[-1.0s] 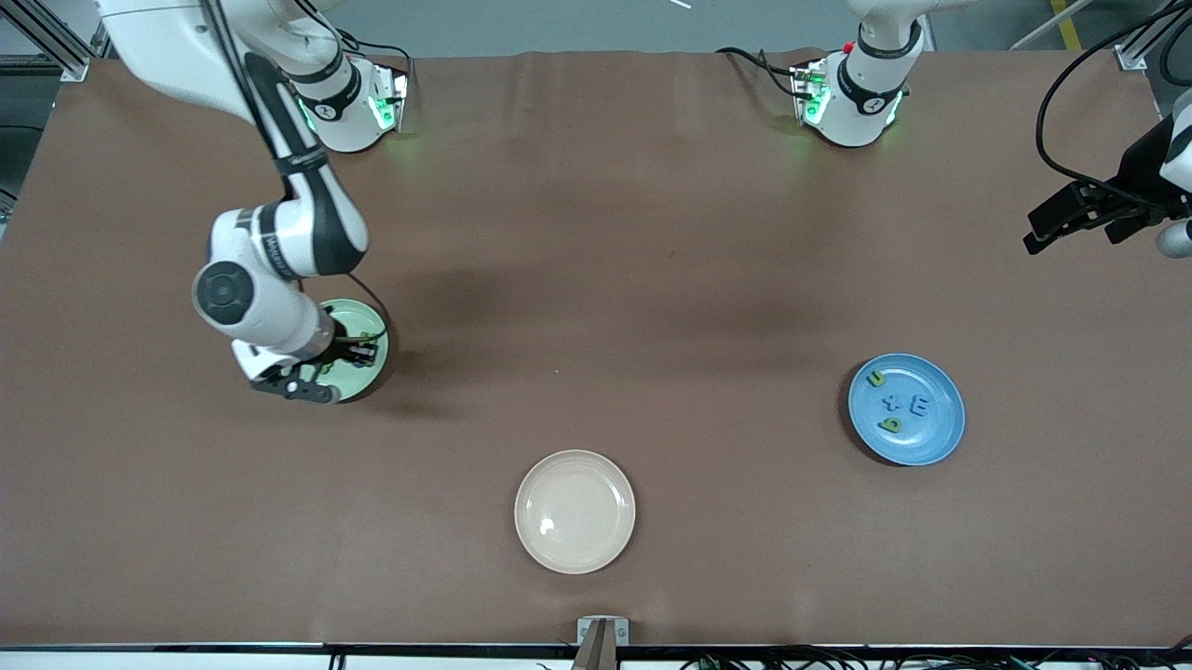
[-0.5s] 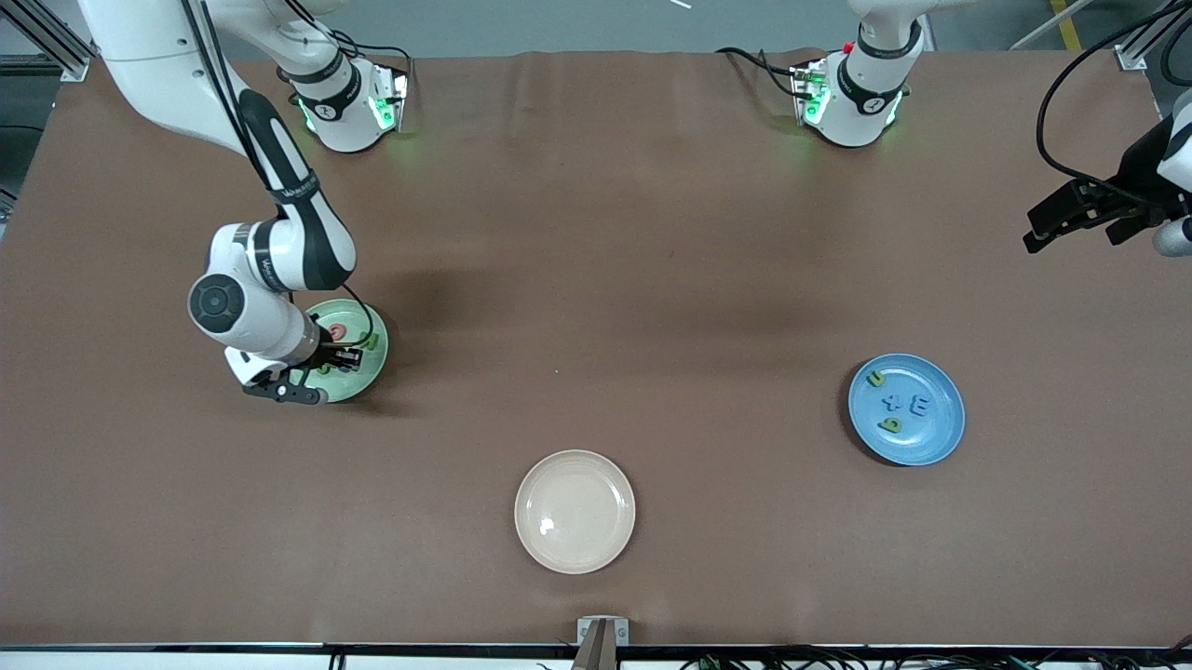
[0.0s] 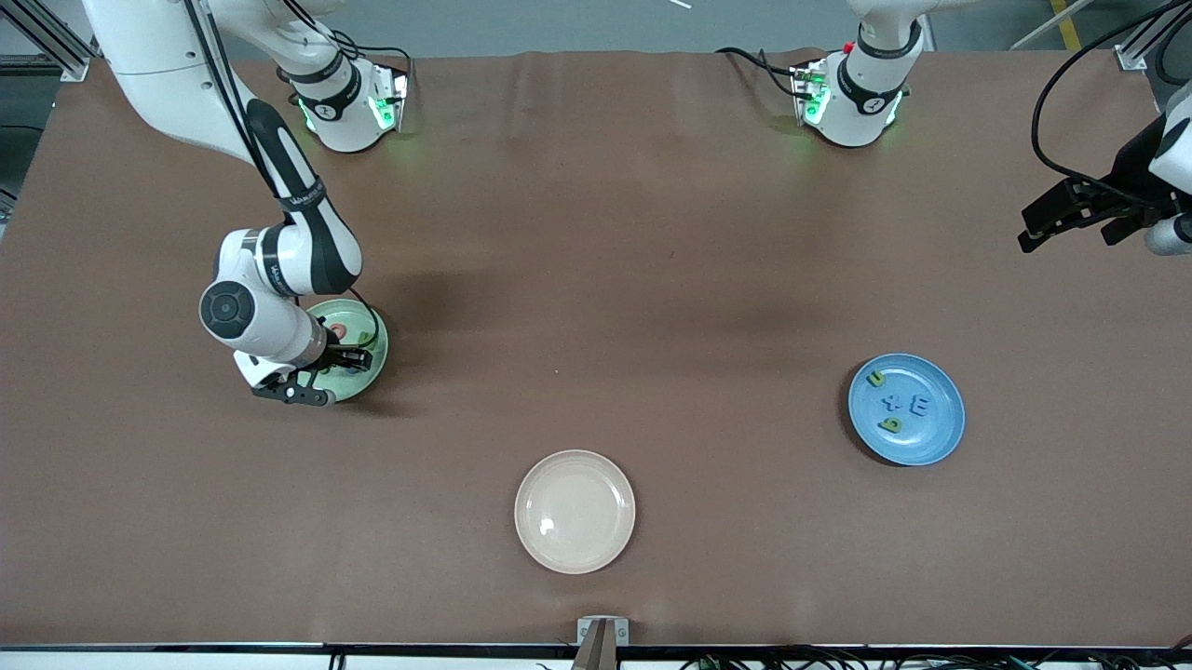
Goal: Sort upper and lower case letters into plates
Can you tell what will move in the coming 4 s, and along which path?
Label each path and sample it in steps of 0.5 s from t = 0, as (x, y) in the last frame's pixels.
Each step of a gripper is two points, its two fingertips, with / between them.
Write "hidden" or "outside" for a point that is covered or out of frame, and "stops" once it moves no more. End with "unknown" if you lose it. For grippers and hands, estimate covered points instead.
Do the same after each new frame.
robot's right gripper: (337, 362)/(364, 366) (307, 353)/(357, 360) (241, 352)/(298, 355) (136, 338)/(201, 340) (77, 340)/(148, 345) (81, 323)/(152, 326) (84, 313)/(155, 316) (70, 265)/(141, 267) (54, 233)/(127, 235)

